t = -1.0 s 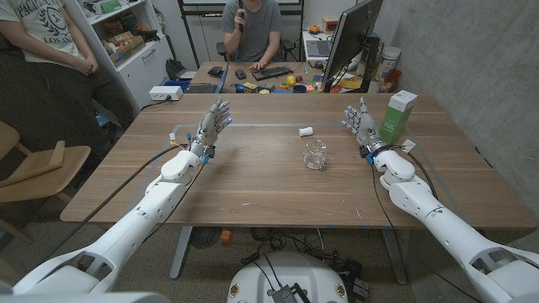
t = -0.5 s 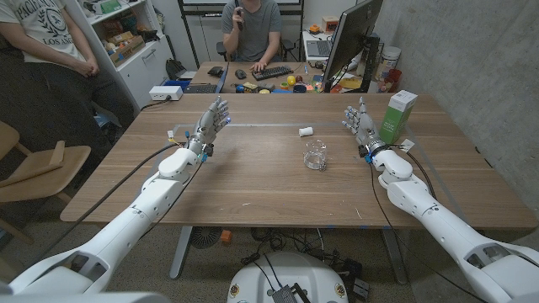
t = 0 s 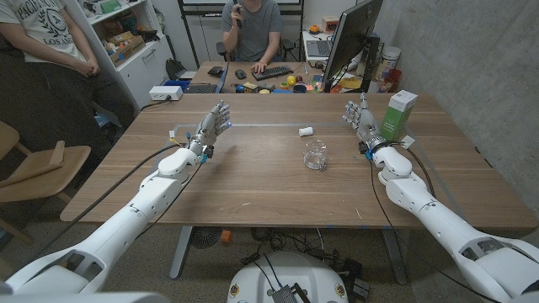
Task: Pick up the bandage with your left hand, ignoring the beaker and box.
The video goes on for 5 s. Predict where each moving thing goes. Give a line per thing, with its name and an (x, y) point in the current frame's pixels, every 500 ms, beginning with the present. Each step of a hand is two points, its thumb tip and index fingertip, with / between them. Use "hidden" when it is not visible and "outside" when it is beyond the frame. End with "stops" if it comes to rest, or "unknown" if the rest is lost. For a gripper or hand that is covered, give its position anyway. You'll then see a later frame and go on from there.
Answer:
left robot hand: (221, 100)/(228, 106) (232, 96)/(235, 103) (250, 94)/(244, 103) (264, 100)/(250, 103) (267, 104)/(256, 103) (274, 104)/(264, 102) (291, 105)/(282, 101) (313, 111)/(304, 105) (324, 116)/(316, 109) (323, 120)/(316, 114) (319, 123)/(312, 119)
seated person's left hand: (236, 7)/(240, 5) (234, 6)/(238, 4) (233, 5)/(237, 3) (231, 5)/(235, 4) (226, 6)/(230, 8) stops
seated person's right hand: (251, 67)/(256, 70) (251, 68)/(256, 71) (251, 68)/(256, 71) (250, 57)/(254, 58) (243, 4)/(245, 0) (242, 3)/(245, 0) (243, 3)/(246, 0) (246, 3)/(248, 0) (249, 9)/(250, 6) (259, 25)/(258, 24) (272, 43)/(270, 48)

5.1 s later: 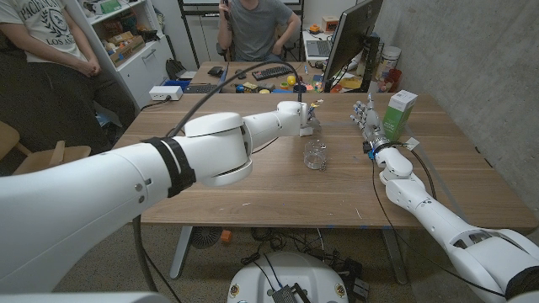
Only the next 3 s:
left robot hand: (318, 124)/(311, 120) (316, 127)/(309, 124) (310, 132)/(304, 127) (306, 126)/(301, 120) (303, 116)/(298, 111) (304, 100)/(299, 95) (307, 88)/(301, 82)

